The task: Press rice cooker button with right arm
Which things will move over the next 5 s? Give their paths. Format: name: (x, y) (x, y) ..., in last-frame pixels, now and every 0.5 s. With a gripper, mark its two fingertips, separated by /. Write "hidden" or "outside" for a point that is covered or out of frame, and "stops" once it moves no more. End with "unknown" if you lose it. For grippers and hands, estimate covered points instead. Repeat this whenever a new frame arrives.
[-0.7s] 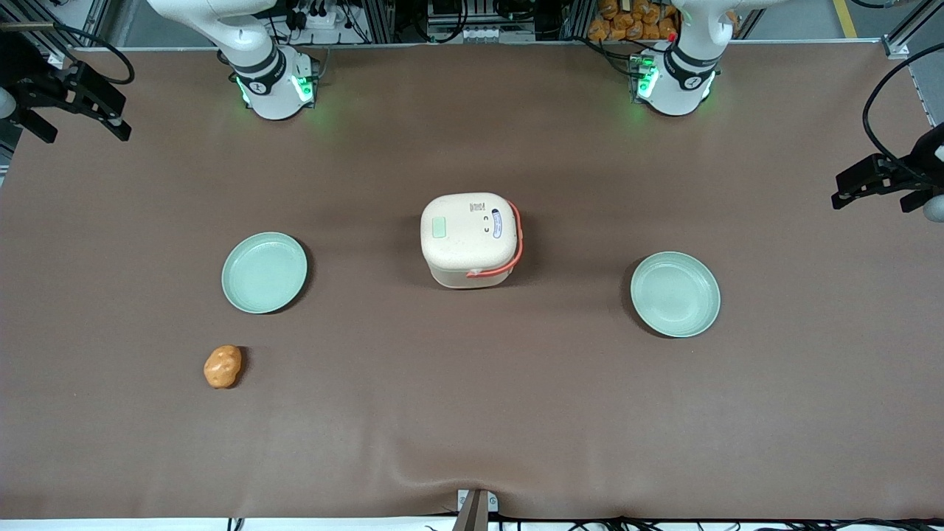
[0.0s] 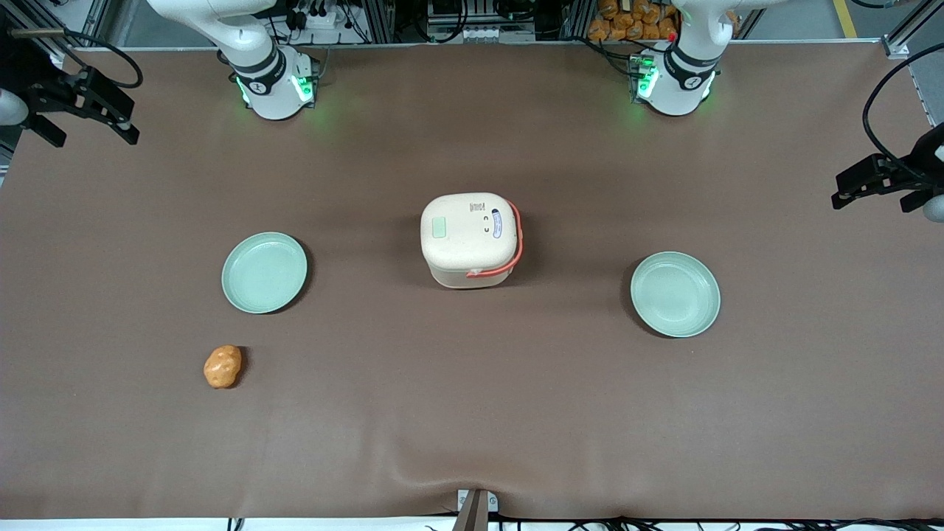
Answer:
white rice cooker lid: (469, 230) (469, 230) (469, 230) (469, 230) (469, 230) (469, 230) (469, 230) (469, 230) (473, 228) (486, 219) (499, 210)
gripper: (65, 143)/(133, 141) (117, 172)/(183, 163) (241, 180)/(302, 175) (330, 197)/(385, 194) (400, 218)/(414, 217) (425, 224)/(426, 224) (438, 224)/(438, 224) (438, 230)/(438, 230) (438, 230)/(439, 230) (434, 229)/(434, 229) (378, 211)/(382, 211)

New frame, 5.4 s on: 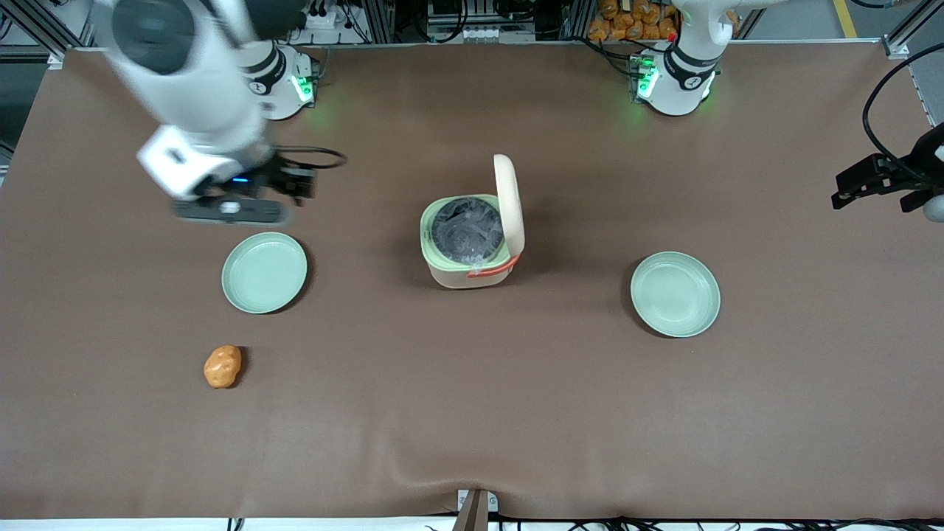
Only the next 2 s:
gripper: (261, 199)/(298, 201) (94, 182)/(159, 186) (46, 169)/(106, 174) (30, 151)/(92, 156) (13, 146)/(76, 152)

